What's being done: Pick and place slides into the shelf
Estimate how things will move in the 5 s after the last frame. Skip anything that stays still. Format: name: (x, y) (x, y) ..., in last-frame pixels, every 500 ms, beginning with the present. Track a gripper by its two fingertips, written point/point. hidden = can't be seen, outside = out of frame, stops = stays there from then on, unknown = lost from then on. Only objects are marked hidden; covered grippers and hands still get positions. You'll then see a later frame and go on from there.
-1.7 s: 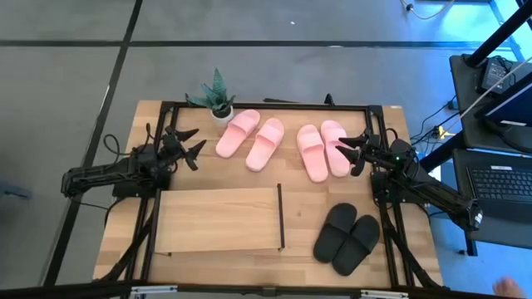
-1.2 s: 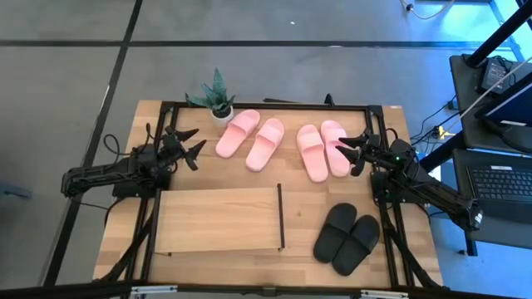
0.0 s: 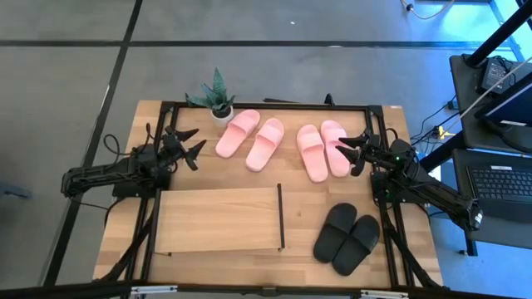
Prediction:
robot's right gripper: (336, 146)/(338, 139) (336, 146)/(338, 139) (336, 146)/(338, 139) (337, 145)/(338, 139) (337, 143)/(341, 133) (347, 134)/(352, 122) (342, 133)/(346, 119) (332, 146)/(337, 132) (332, 150)/(337, 136) (334, 153)/(340, 140) (345, 183)/(353, 171)

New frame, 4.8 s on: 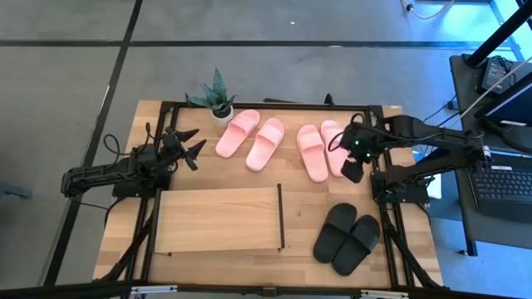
black slide sandal: (357, 245) (357, 245) (357, 245) (357, 245) (357, 245) (357, 246) (358, 251) (355, 253) (334, 236) (321, 208) (297, 199)
robot's right gripper: (343, 172)/(349, 160) (348, 206)/(357, 194) (353, 230)/(363, 218) (357, 244)/(367, 233) (359, 242)/(368, 232) (368, 239)/(369, 238) (377, 241)/(377, 240) (357, 238)/(358, 238) (337, 217)/(338, 217) (323, 186)/(324, 185) (299, 166)/(299, 165)

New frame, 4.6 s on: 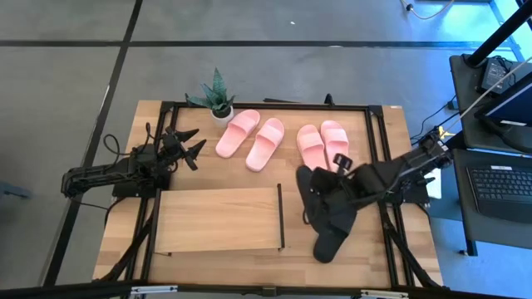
black slide sandal: (318, 202) (291, 198) (269, 196) (265, 198) (261, 201) (261, 203) stops
robot's left gripper: (200, 130)/(207, 140) (200, 130)/(207, 140) (200, 130)/(207, 140) (200, 130)/(207, 140) (207, 143)/(207, 156) (225, 150)/(224, 164) (237, 164)/(234, 178) (241, 167)/(239, 181) (243, 171)/(240, 185) (242, 174)/(241, 182) (241, 177)/(241, 180)
robot's right gripper: (317, 183)/(317, 183) (293, 166)/(294, 166) (266, 177)/(266, 176) (260, 182)/(260, 181) (259, 183)/(260, 182) (262, 183)/(263, 182) (262, 181)/(262, 181) (261, 186)/(262, 185) stops

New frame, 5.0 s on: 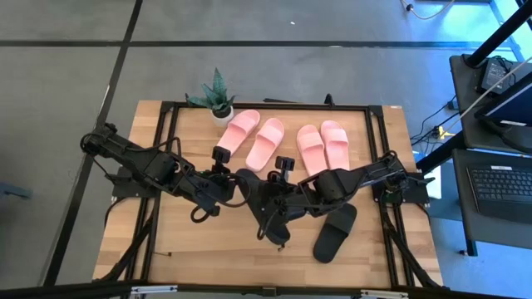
black slide sandal: (262, 207) (267, 199) (264, 194) (250, 196) (244, 204) (240, 218) (244, 214) (248, 210) (251, 206) (254, 201) (255, 198)
robot's left gripper: (241, 177)/(241, 180) (241, 176)/(240, 178) (234, 167)/(234, 169) (222, 168)/(222, 170) (224, 177)/(224, 179) (228, 187)/(228, 188) (236, 188)/(236, 189) (239, 187)/(239, 188) (241, 173)/(241, 174) (242, 171)/(242, 172) (241, 167)/(242, 168)
robot's right gripper: (259, 188)/(260, 182) (265, 190)/(270, 170) (278, 192)/(283, 170) (278, 183)/(286, 161) (277, 182)/(287, 161) (277, 180)/(287, 160) (275, 176)/(287, 157) (275, 176)/(287, 157) (262, 195)/(269, 173) (267, 196)/(279, 186) (271, 213)/(285, 210)

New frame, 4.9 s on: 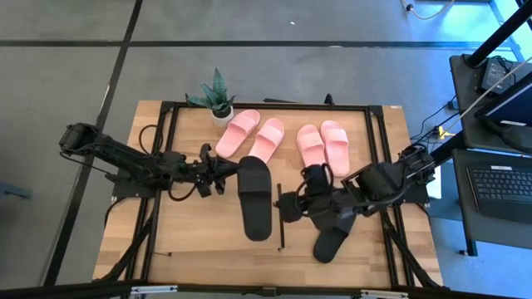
black slide sandal: (255, 198) (254, 199) (253, 201) (253, 202) (253, 200) (253, 199) (254, 199) (254, 199) (254, 199) (254, 201) (258, 209)
robot's left gripper: (242, 167)/(242, 168) (241, 169)/(241, 170) (240, 170)/(241, 171) (240, 170)/(241, 171) (241, 170)/(241, 171) (241, 167)/(241, 168) (241, 166)/(241, 169) (240, 165)/(242, 171) (231, 153)/(237, 163) (216, 168)/(215, 183) (181, 219)/(164, 226)
robot's right gripper: (274, 207)/(288, 204) (278, 218)/(289, 216) (277, 210)/(280, 211) (267, 216)/(268, 217) (261, 224)/(262, 224) (260, 225)/(262, 226) (260, 224)/(261, 224) (260, 224)/(261, 224) (261, 226)/(261, 226) (261, 228)/(262, 228) (268, 241)/(269, 240)

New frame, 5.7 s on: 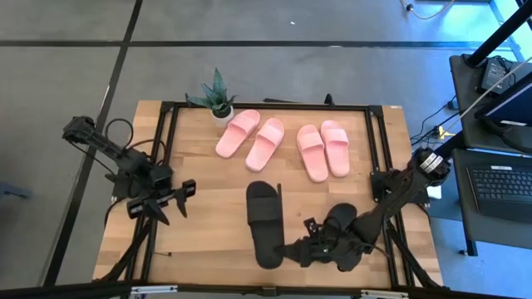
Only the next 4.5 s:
black slide sandal: (265, 224) (260, 243) (260, 242) (263, 243) (264, 244) (264, 241) stops
robot's right gripper: (274, 251)/(274, 251) (269, 270)/(269, 269) (267, 268)/(268, 268) (270, 269)/(271, 269) (270, 268)/(271, 267) (268, 264)/(270, 263) stops

